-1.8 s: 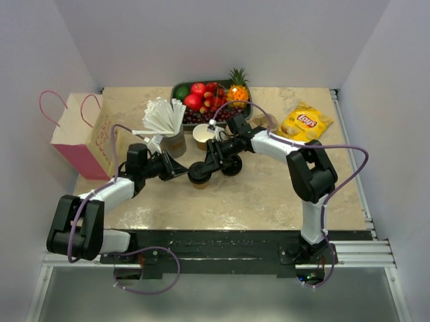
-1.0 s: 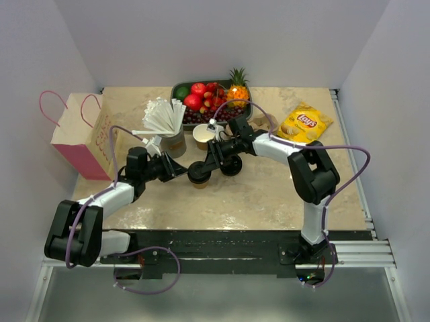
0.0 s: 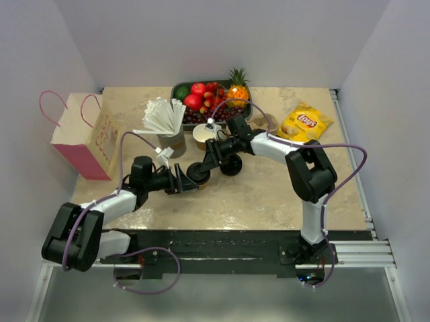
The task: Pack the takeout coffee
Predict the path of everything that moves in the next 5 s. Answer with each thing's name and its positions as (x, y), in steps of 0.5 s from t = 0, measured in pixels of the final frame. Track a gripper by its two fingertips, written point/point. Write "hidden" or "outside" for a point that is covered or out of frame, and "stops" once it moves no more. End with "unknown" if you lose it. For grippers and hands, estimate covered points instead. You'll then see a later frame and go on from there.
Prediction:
robot's left gripper: (190, 187)/(198, 186) (191, 187)/(199, 185) (190, 187)/(199, 184) (190, 191)/(199, 185) (191, 192)/(199, 186) (187, 194)/(197, 192) (190, 179)/(199, 180) (187, 171)/(196, 168) (182, 170)/(194, 168) (175, 160)/(189, 168) (161, 127)/(177, 146)
robot's right gripper: (201, 172)/(206, 170) (201, 172)/(206, 170) (201, 172)/(206, 170) (201, 172)/(205, 170) (201, 171)/(205, 169) (199, 172)/(205, 171) (201, 173)/(207, 172) (201, 171)/(207, 171) (199, 170)/(206, 170) (198, 161)/(208, 158) (209, 138)/(219, 133)

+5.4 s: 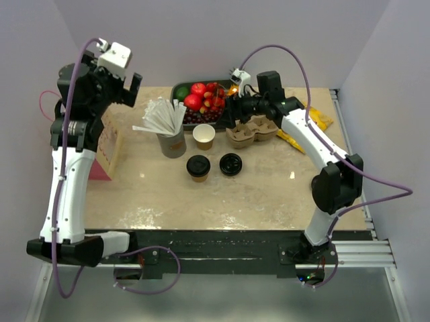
robot's left gripper: (104, 68)/(135, 83) (65, 71)/(101, 76) (73, 82)/(107, 87) (80, 87)/(112, 92) (85, 88)/(116, 94) (88, 91)/(118, 96) (89, 91)/(119, 96) (88, 93)/(117, 97) (90, 96)/(119, 99) (91, 96)/(120, 99) (93, 97)/(121, 100)
robot's right gripper: (217, 124)/(228, 116) (244, 118)/(254, 111) (246, 123)/(256, 116) (246, 125)/(257, 118) (247, 126)/(254, 115) (244, 124)/(253, 115) (245, 127)/(256, 120) (247, 131)/(256, 125) (248, 130)/(256, 125) (249, 129)/(256, 125) (251, 120)/(258, 115)

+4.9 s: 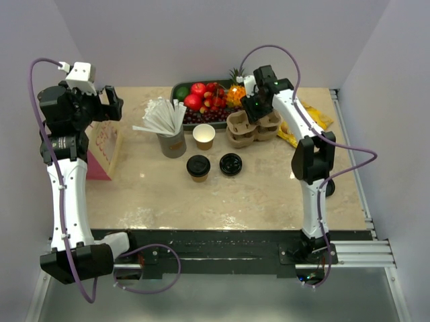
cardboard cup carrier: (253, 122) (261, 134) (263, 169) (262, 180) (262, 181) (263, 181) (263, 181) (263, 181) (262, 172) (259, 163) (254, 160)
robot's left gripper: (93, 97)/(121, 100) (96, 96)/(124, 99) (100, 96)/(126, 98) (99, 95)/(126, 97) (101, 94)/(127, 97) (100, 94)/(126, 97) (99, 95)/(125, 98) (98, 95)/(124, 98) (82, 74)/(113, 79) outside/(35, 82) (31, 103)/(62, 105)
robot's right gripper: (250, 122)/(257, 118) (258, 131)/(265, 127) (261, 173)/(268, 169) (256, 171)/(267, 162) (267, 180)/(261, 167) (264, 182)/(257, 172) (265, 183)/(258, 173) (263, 185)/(259, 177) (263, 180)/(260, 173) (258, 166)/(257, 159) (252, 162)/(251, 155)

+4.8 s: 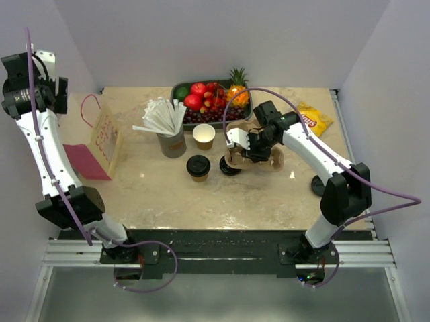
pink and tan paper bag: (85, 137) (85, 137) (85, 137) (85, 137) (86, 137) (87, 137) (94, 139) (118, 158) (142, 169) (156, 171) (162, 172)
cardboard cup carrier: (254, 158) (255, 162) (255, 162) (255, 163) (255, 163) (254, 160) (252, 153) (244, 134) (230, 129) (185, 142) (165, 168)
robot's left gripper: (23, 103)/(55, 107) (40, 102)/(67, 103) (47, 98)/(69, 99) (45, 114)/(72, 114) (48, 128)/(66, 128) (61, 129)/(61, 129) (67, 127)/(67, 127) (88, 148)/(88, 148) (120, 154)/(120, 154) (140, 157)/(140, 157) (143, 157)/(143, 157)
robot's right gripper: (253, 161)/(252, 154) (253, 166)/(253, 159) (253, 165)/(254, 158) (253, 165)/(254, 158) (253, 166)/(253, 159) (253, 166)/(254, 159) (250, 158)/(251, 150) (244, 135)/(246, 127) (236, 131)/(238, 122) (187, 145)/(187, 133) (167, 178)/(164, 167)

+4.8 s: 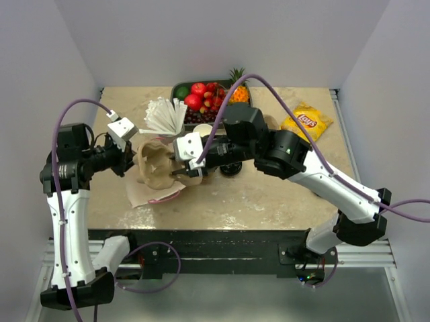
pink and tan paper bag: (161, 172) (163, 172) (165, 173) (167, 174) (169, 176) (169, 178) (169, 177) (170, 176) (171, 177) (172, 179) (174, 182)
cardboard cup carrier: (168, 165) (159, 173) (156, 176) (159, 181) (165, 189) (162, 189) (162, 184) (165, 182) (166, 183) (166, 183) (169, 185)
coffee cup with black lid: (206, 166) hidden hidden hidden hidden (213, 158) (214, 157) (215, 156) stops
robot's left gripper: (142, 157)/(142, 157) (143, 158)/(143, 158) (143, 162)/(143, 162) (144, 163)/(144, 163) (145, 163)/(145, 163) (146, 164)/(146, 164) (148, 163)/(148, 163) (150, 161)/(150, 161) (151, 161)/(151, 161) (153, 157)/(153, 157) (154, 164)/(154, 164)
robot's right gripper: (172, 170)/(169, 159) (163, 181)/(159, 170) (160, 177)/(157, 166) (161, 179)/(158, 168) (173, 193)/(167, 184) (167, 192)/(162, 184) (173, 186)/(169, 178) (174, 187)/(170, 179) (177, 183)/(172, 176) (173, 183)/(169, 175) (176, 188)/(172, 180)

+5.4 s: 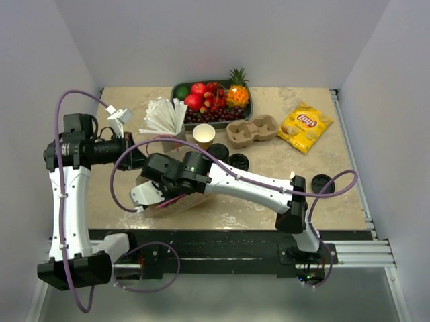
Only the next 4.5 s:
pink and tan paper bag: (175, 180) (178, 175) (179, 175) (181, 176) (182, 177) (182, 178) (183, 177) (183, 175) (180, 170) (191, 177)
cardboard cup carrier: hidden (177, 188) (179, 187) (181, 186) hidden hidden hidden (185, 182) hidden (188, 179)
robot's left gripper: (153, 162)/(153, 162) (156, 158)/(156, 158) (157, 155)/(157, 155) (159, 150)/(159, 150) (163, 151)/(163, 151) (164, 154)/(164, 154) (164, 149)/(164, 149) (164, 150)/(164, 150) (163, 150)/(163, 150) (167, 162)/(167, 162)
robot's right gripper: (179, 187)/(175, 179) (184, 183)/(181, 176) (184, 181)/(179, 174) (181, 178)/(175, 172) (187, 187)/(182, 182) (186, 189)/(181, 184) (191, 195)/(180, 185) (183, 188)/(173, 171) (174, 181)/(164, 157) (175, 151)/(176, 120)

